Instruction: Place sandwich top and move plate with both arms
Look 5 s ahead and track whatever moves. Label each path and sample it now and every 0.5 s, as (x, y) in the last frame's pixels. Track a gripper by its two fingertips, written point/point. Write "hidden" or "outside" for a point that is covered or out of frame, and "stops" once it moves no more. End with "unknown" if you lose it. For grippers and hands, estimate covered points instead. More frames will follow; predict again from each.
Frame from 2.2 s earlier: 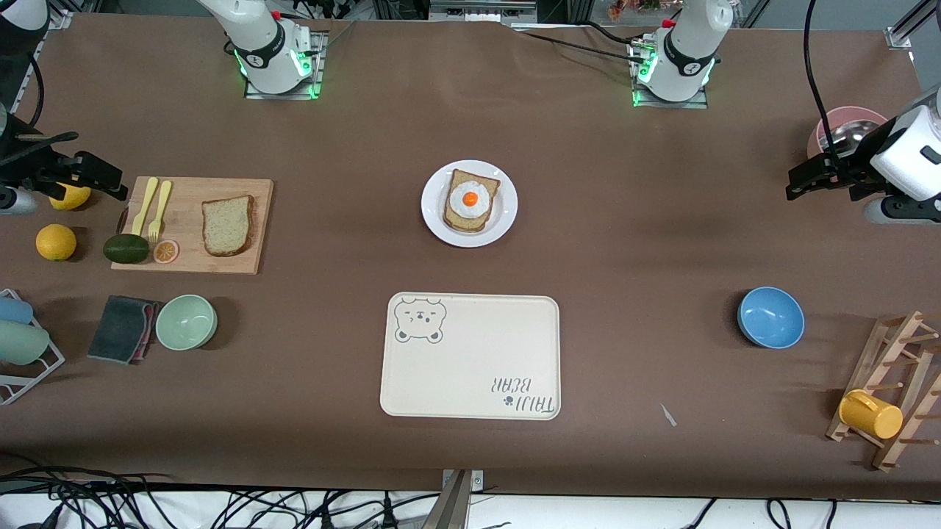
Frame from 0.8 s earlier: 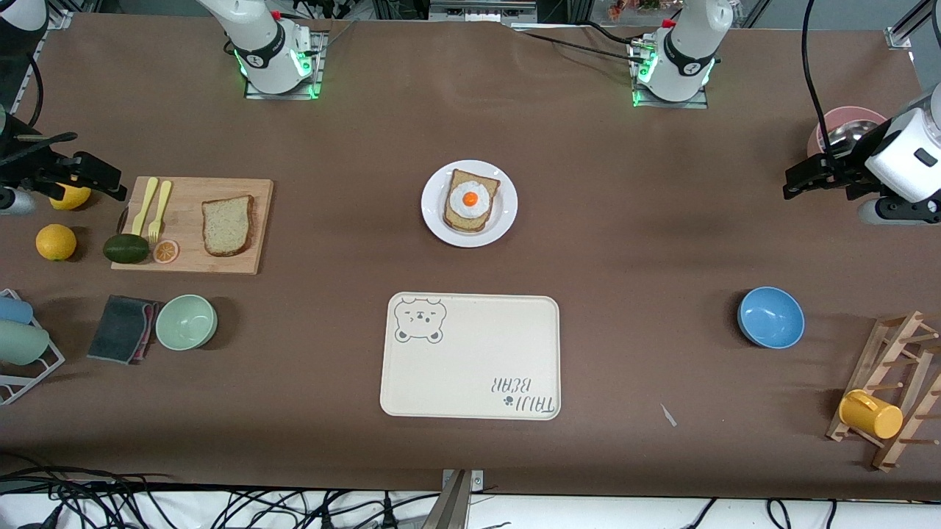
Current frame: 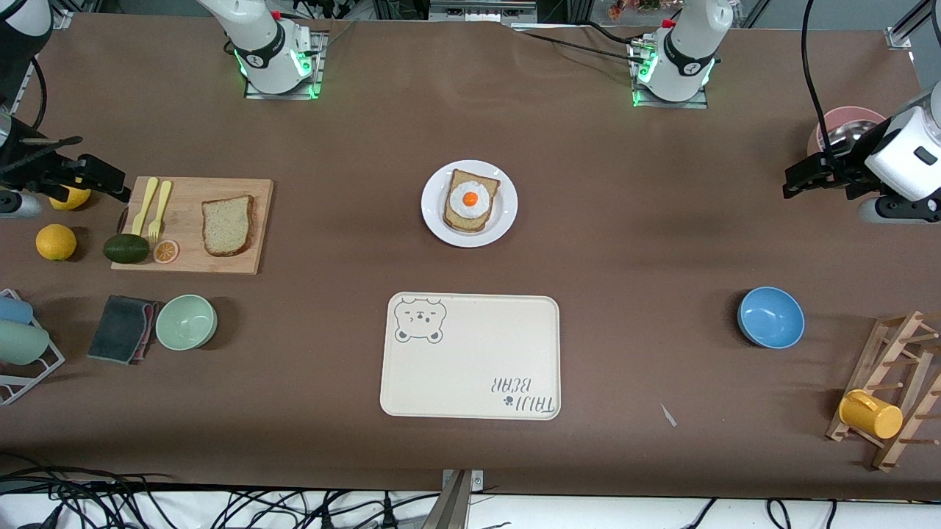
plain bread slice: (226, 225) (226, 225) (226, 225) (226, 225) (226, 225) (226, 225) (226, 225) (239, 223) (299, 216) (380, 206) (441, 200)
robot's left gripper: (786, 192)/(844, 193) (787, 193)/(845, 193) (788, 194)/(846, 194) (792, 195)/(850, 195) (797, 196)/(855, 195) (792, 197)/(850, 196) (730, 232)/(781, 232) (696, 247)/(735, 249) (654, 248)/(684, 247) (611, 242)/(638, 246) (601, 236)/(619, 247)
robot's right gripper: (70, 196)/(126, 197) (95, 209)/(147, 209) (141, 229)/(188, 230) (196, 239)/(238, 247) (220, 239)/(253, 251) (233, 241)/(247, 246) (237, 243)/(241, 245) (235, 245)/(238, 246) (302, 235)/(306, 237) (400, 226)/(403, 228) (455, 213)/(458, 215)

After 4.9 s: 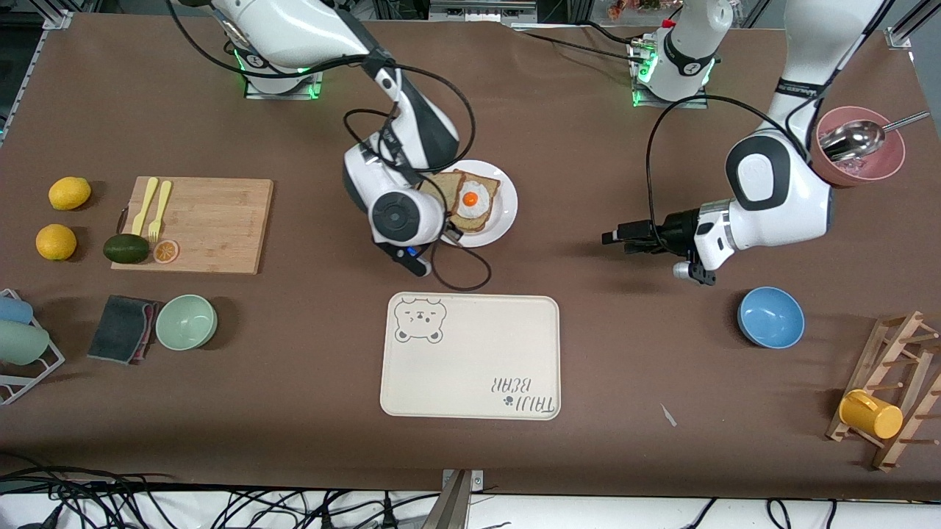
plain bread slice: (438, 200) (448, 200) (458, 200) stops
robot's left gripper: (602, 239)/(623, 248) (603, 235)/(622, 249) (593, 233)/(612, 247) (561, 225)/(578, 239) (544, 222)/(559, 236) (518, 213)/(532, 228) (511, 207)/(524, 222) (504, 204)/(516, 219) (499, 202)/(510, 215) stops
robot's right gripper: (440, 218)/(443, 220) (468, 217)/(471, 219) (457, 218)/(476, 232) (386, 229)/(423, 249) (273, 250)/(320, 263) (158, 251)/(210, 254) (124, 247)/(174, 249) (120, 237)/(167, 236) (116, 212)/(167, 212) (74, 195)/(129, 196) (69, 185)/(122, 188)

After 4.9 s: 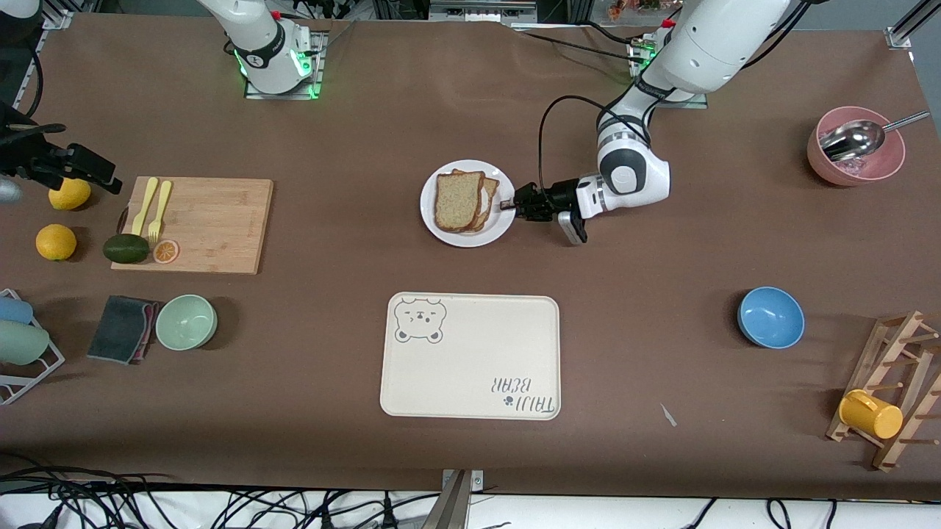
plain bread slice: (457, 201) (455, 200) (457, 201) (457, 220) (469, 269) (472, 319) (460, 346) (460, 360) stops
white round plate: (468, 203) (466, 202) (466, 203) (464, 220) (476, 268) (480, 315) (469, 341) (470, 355) stops
toast with fried egg: (470, 200) (468, 199) (468, 200) (465, 216) (478, 263) (481, 311) (469, 337) (468, 351) stops
robot's left gripper: (500, 207)/(505, 213) (501, 209)/(503, 211) (502, 211)/(503, 212) (502, 226)/(503, 227) (521, 270)/(521, 271) (526, 315)/(526, 316) (510, 338)/(511, 338) (511, 352)/(512, 352) (503, 349)/(504, 349) (504, 351)/(508, 351) (515, 358)/(528, 360)

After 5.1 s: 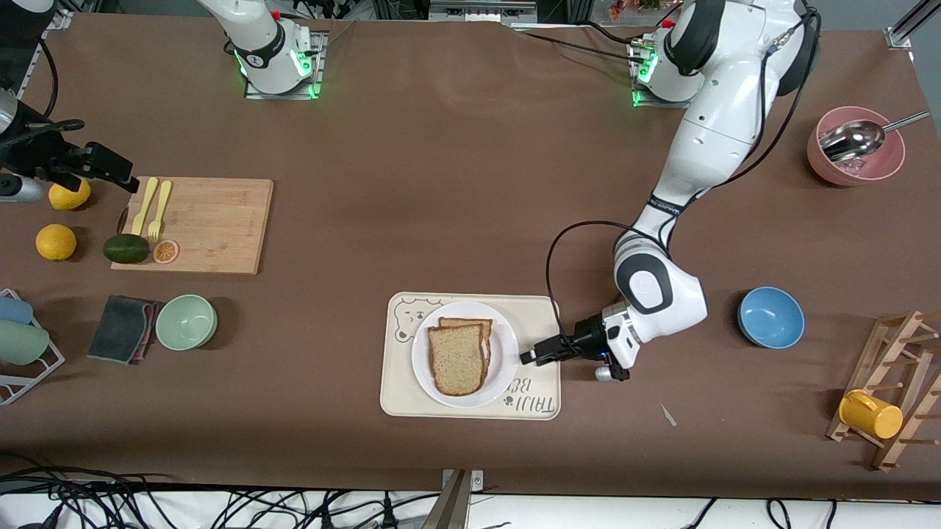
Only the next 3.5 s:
robot's left gripper: (520, 360)/(533, 362) (548, 339)/(571, 343) (608, 302)/(641, 304) (706, 258)/(754, 257) (732, 222)/(784, 220) (785, 157)/(840, 157) (817, 162)/(878, 163) (802, 193)/(860, 196)

